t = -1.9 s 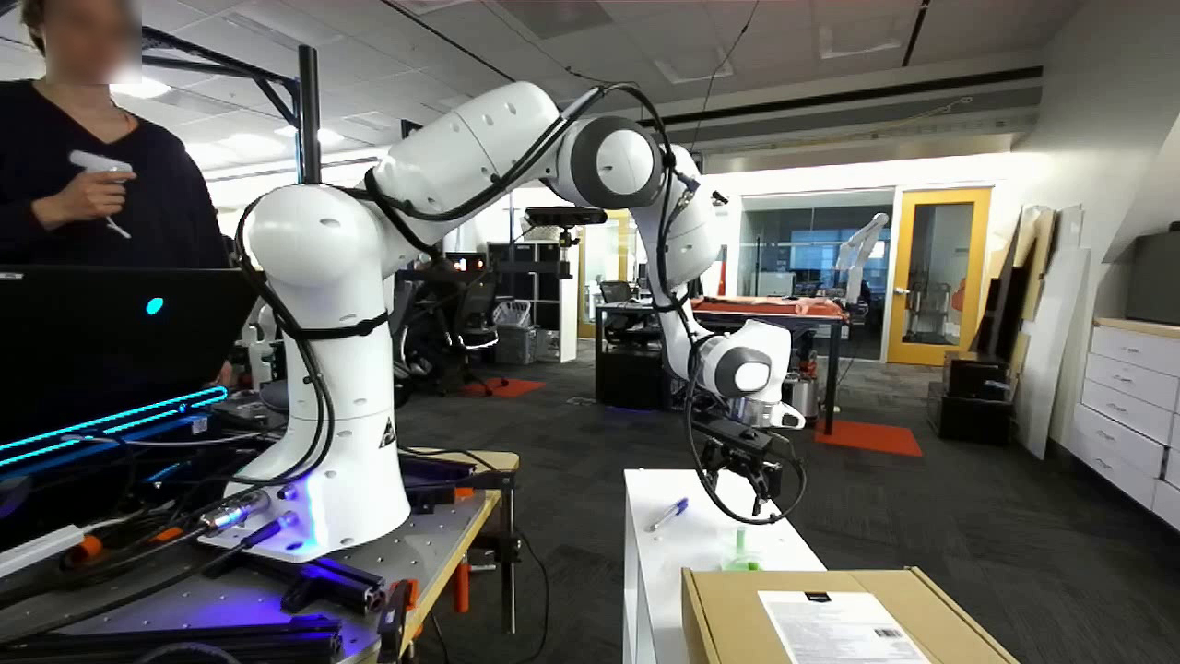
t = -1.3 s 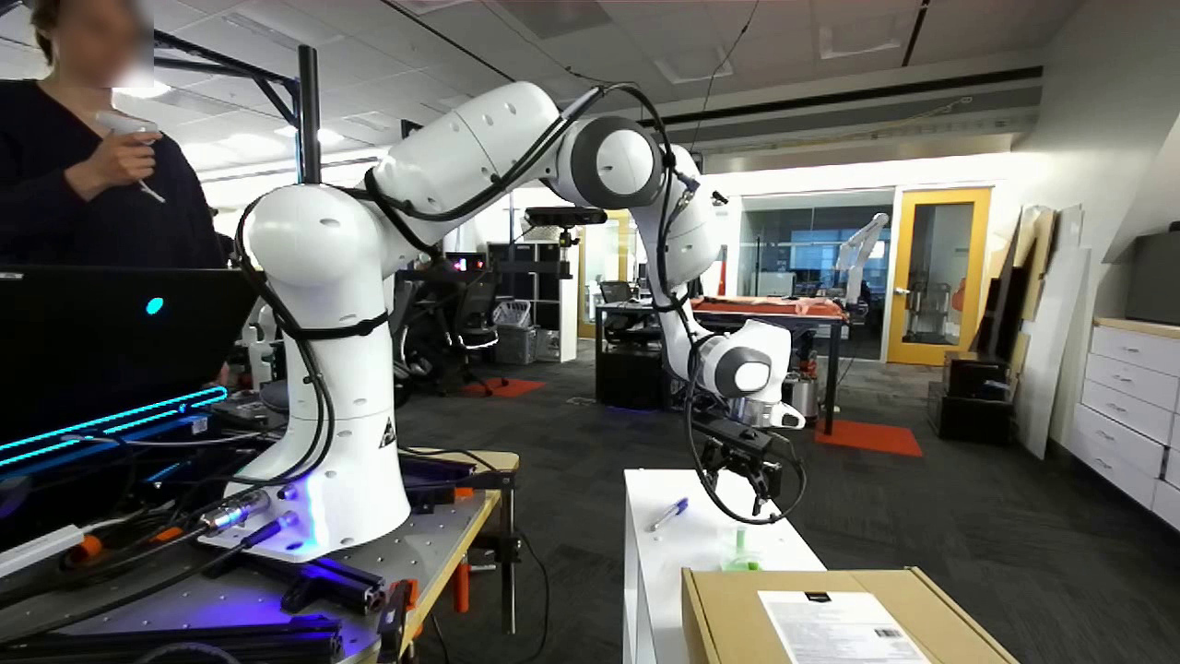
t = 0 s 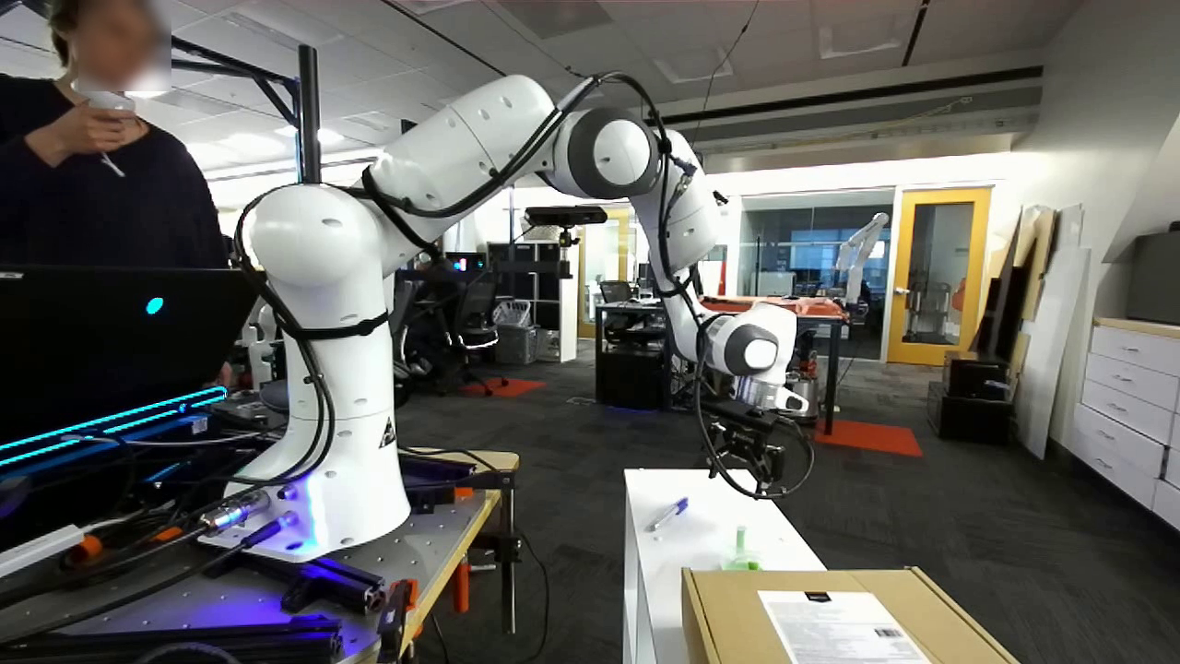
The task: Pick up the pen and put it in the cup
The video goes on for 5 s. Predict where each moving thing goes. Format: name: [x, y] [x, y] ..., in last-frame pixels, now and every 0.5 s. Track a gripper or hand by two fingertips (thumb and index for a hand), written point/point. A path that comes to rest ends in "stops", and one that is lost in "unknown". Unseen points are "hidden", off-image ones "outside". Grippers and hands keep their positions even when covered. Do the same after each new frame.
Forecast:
white VR controller: [103, 112] [95, 116] [88, 119] [93, 126] [100, 132] [103, 135] [102, 140] [101, 144] stops
human hand: [105, 107]/[135, 114] [96, 113]/[123, 120] [86, 119]/[112, 126] [95, 124]/[122, 130] [106, 129]/[135, 133] [110, 131]/[140, 135] [107, 134]/[137, 138] [107, 139]/[136, 143] stops
gripper: [757, 498]/[716, 479] [731, 505]/[690, 485] [704, 509]/[666, 487] [689, 503]/[652, 481] [681, 499]/[642, 481] [682, 503]/[640, 490] [690, 507]/[646, 499] [696, 510]/[652, 503] [689, 516]/[663, 511] stops

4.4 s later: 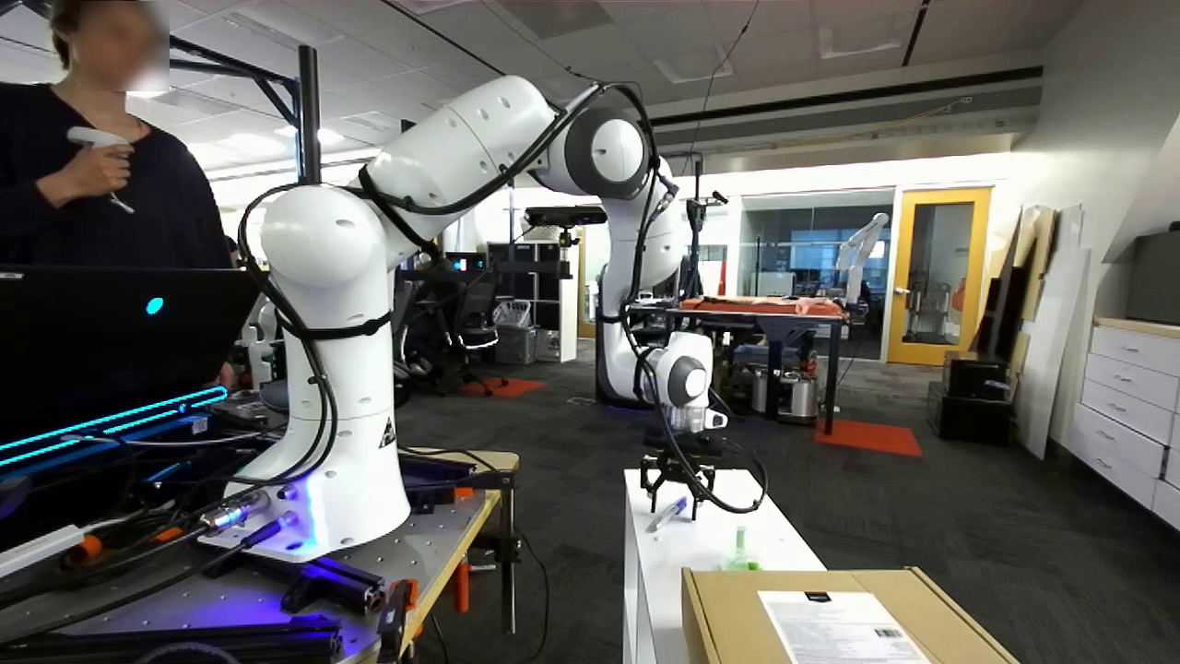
pen with blue cap: [669, 515] [670, 515] [675, 516] [678, 518] [691, 513] [716, 498] [739, 483] [757, 478] [763, 477] [756, 475] [742, 480]
white VR controller: [98, 149] [98, 149] [96, 147] [91, 132] [90, 109] [96, 89] [90, 72] [71, 56] [64, 52] [58, 63] [63, 88]
human hand: [103, 146]/[131, 149] [103, 146]/[131, 151] [102, 143]/[130, 150] [95, 129]/[122, 136] [90, 105]/[118, 112] [96, 86]/[124, 94] [85, 68]/[111, 75] [66, 54]/[88, 61] [64, 49]/[91, 64] [55, 58]/[83, 80] [51, 80]/[79, 105]
gripper: [692, 517]/[657, 511] [695, 518]/[657, 511] [689, 519]/[673, 516] [687, 519]/[678, 517] [701, 517]/[692, 515] [725, 503]/[716, 500] [748, 489]/[739, 487] [765, 486]/[755, 484] [769, 487]/[759, 484] [762, 482]/[752, 480] [749, 484]/[738, 481]

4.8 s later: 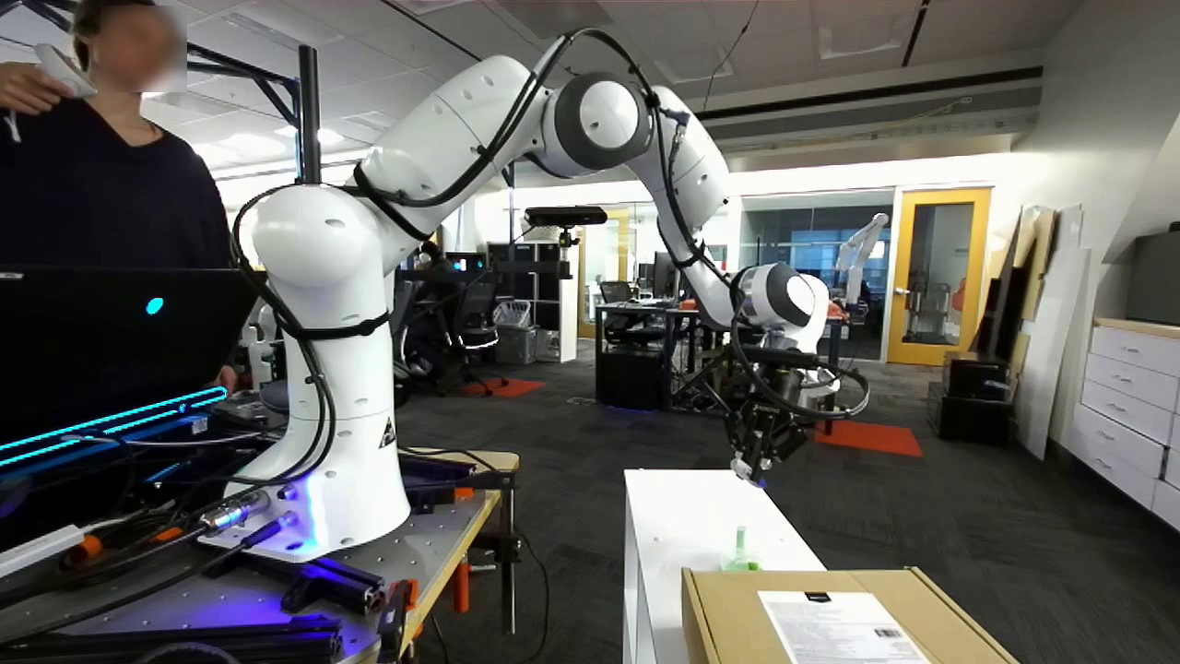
pen with blue cap: [749, 474] [731, 490] [720, 501] [725, 507] [741, 516] [755, 526] [757, 538] [760, 550] stops
white VR controller: [55, 76] [74, 107] [92, 127] [110, 133] [124, 145] [130, 150] [104, 125] [78, 100] [37, 68] hidden hidden
human hand: [44, 68]/[72, 92] [62, 98]/[89, 125] [82, 118]/[109, 145] [103, 126]/[131, 150] [120, 139]/[147, 162] [128, 145]/[156, 166] [103, 122]/[132, 141] [78, 99]/[109, 115] [34, 68]/[63, 80] outside outside
gripper: [755, 482]/[744, 479] [738, 494]/[728, 490] [722, 515]/[712, 511] [731, 513]/[720, 510] [748, 526]/[736, 524] [764, 546]/[752, 544] [790, 546]/[754, 540] [819, 529]/[757, 521] [826, 529]/[765, 515] [851, 514]/[789, 501] [835, 502]/[778, 492]

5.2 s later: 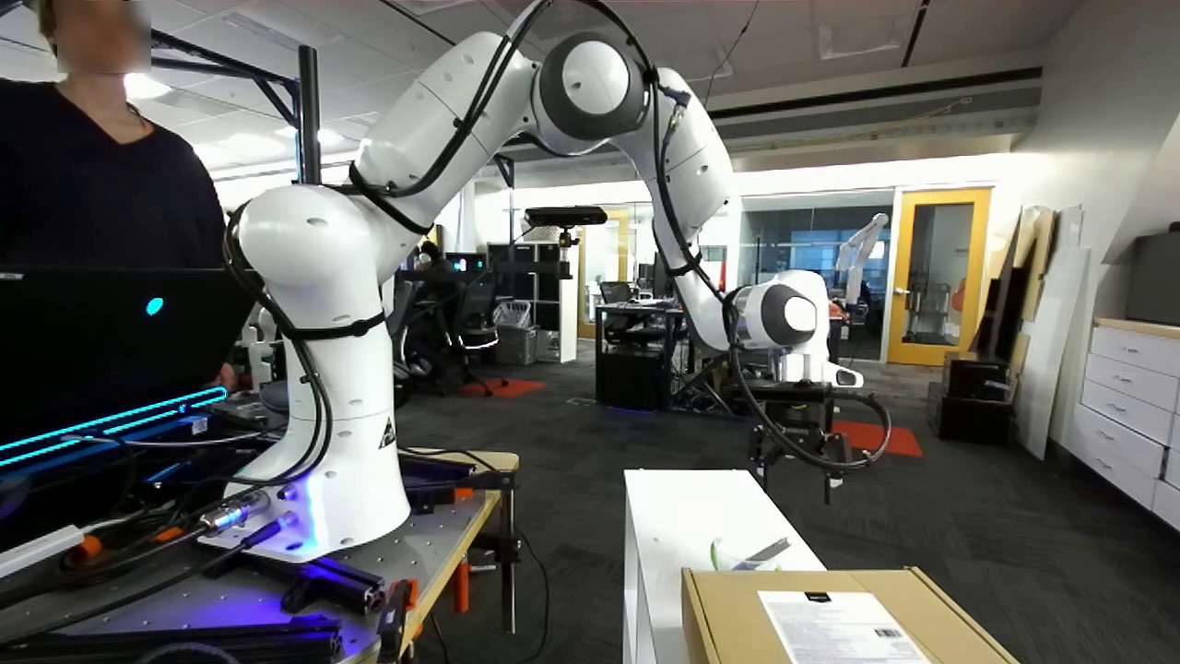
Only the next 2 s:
gripper: [829, 503]/[773, 493] [817, 498]/[765, 485] [813, 487]/[769, 471] stops

